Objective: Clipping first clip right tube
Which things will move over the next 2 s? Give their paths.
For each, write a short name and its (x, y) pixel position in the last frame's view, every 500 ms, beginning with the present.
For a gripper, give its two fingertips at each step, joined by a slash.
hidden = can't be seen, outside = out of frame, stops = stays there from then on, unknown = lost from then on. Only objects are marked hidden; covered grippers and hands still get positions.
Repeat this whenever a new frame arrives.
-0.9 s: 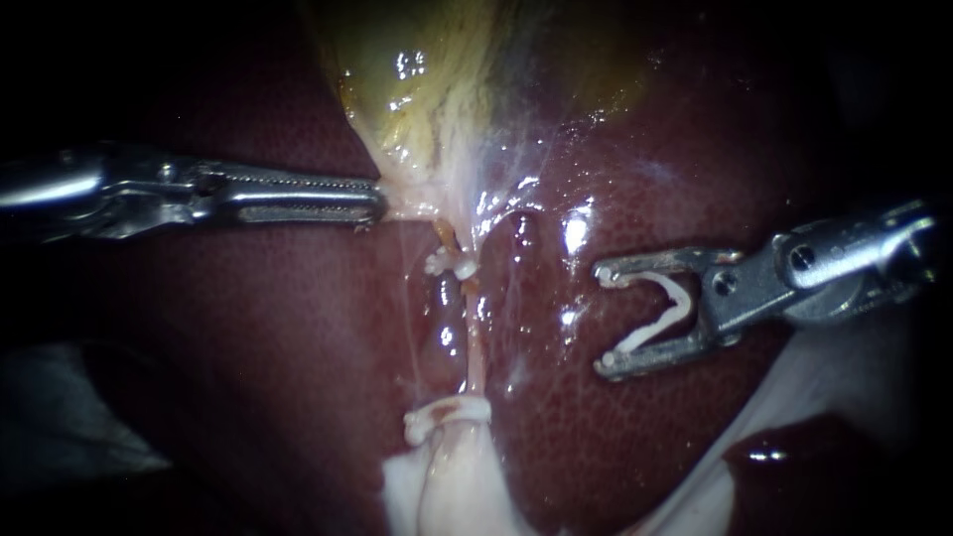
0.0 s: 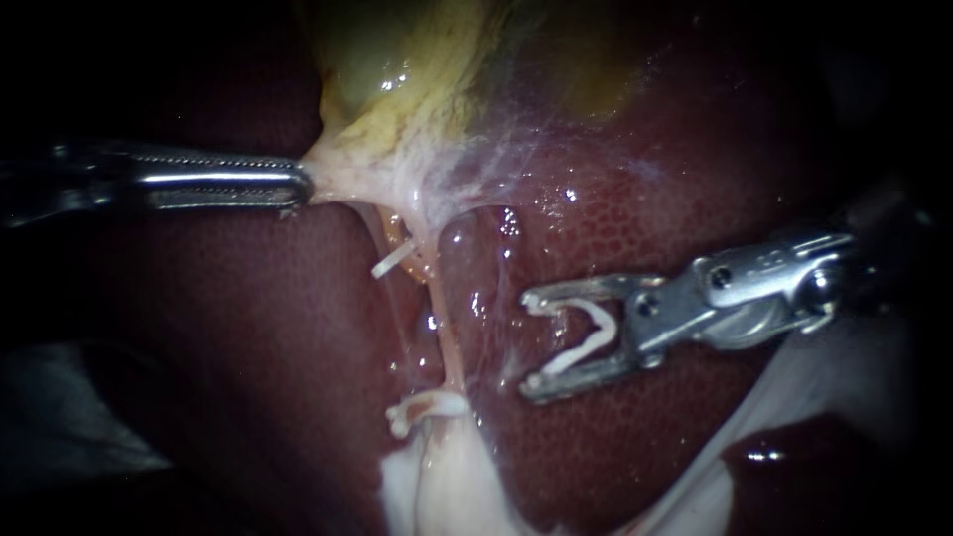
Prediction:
white surgical clip: (576, 337) (491, 338) (456, 365) (446, 389) (439, 395)
right gripper: (526, 299)/(524, 390) (450, 310)/(441, 384) (408, 341)/(407, 404) (394, 376)/(396, 430) (386, 392)/(388, 426)

